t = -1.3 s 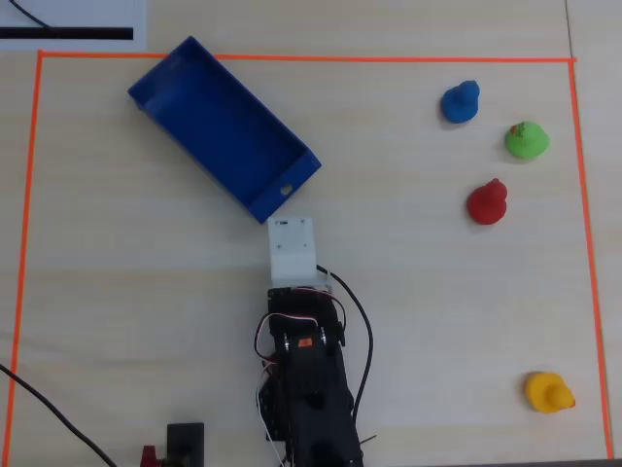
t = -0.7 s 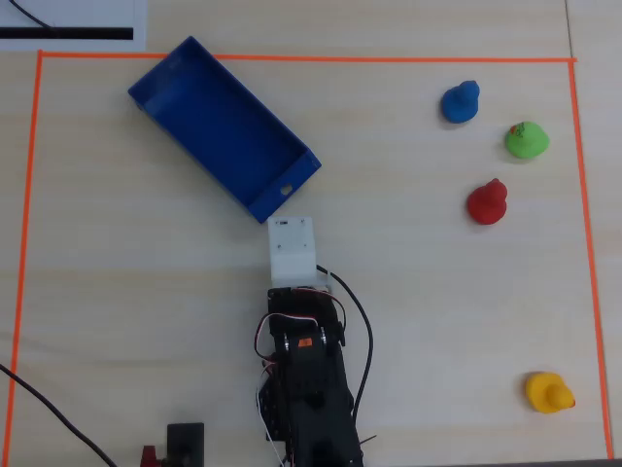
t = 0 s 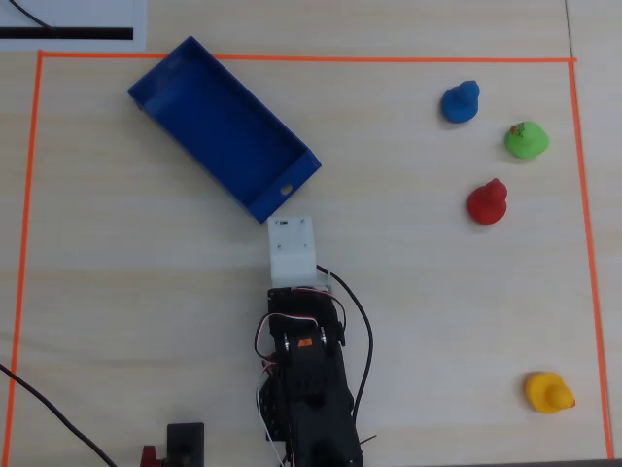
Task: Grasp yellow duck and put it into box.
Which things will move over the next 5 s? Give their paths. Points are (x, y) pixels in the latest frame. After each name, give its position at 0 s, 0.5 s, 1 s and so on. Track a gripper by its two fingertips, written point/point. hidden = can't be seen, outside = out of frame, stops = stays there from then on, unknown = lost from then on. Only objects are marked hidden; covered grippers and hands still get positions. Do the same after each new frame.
gripper: (296, 289)/(295, 289) (296, 289)/(295, 289) (296, 289)/(295, 289) (295, 289)/(294, 289) (323, 225)/(322, 225) (461, 176)/(460, 175) (609, 350)/(609, 349) (608, 449)/(614, 428) (602, 412)/(612, 367) (587, 425)/(596, 372) (561, 429)/(567, 376)

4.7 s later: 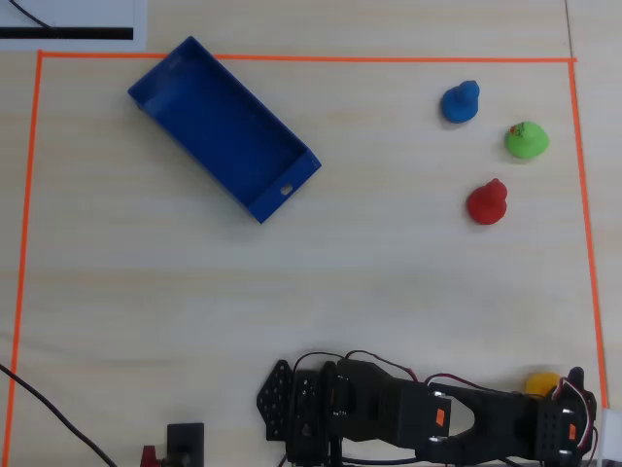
yellow rubber duck: (549, 392) (549, 392) hidden hidden (412, 220) (311, 176) (255, 148) (245, 139) (235, 129) stops
gripper: (574, 433)/(581, 379) (561, 425)/(566, 372) (556, 418)/(556, 411) (569, 376)/(569, 369) (453, 228)/(449, 222) (305, 170)/(299, 168) (237, 131)/(231, 130) (277, 102)/(250, 98) (323, 148)/(323, 148) (306, 271)/(306, 271) (298, 290)/(298, 290)

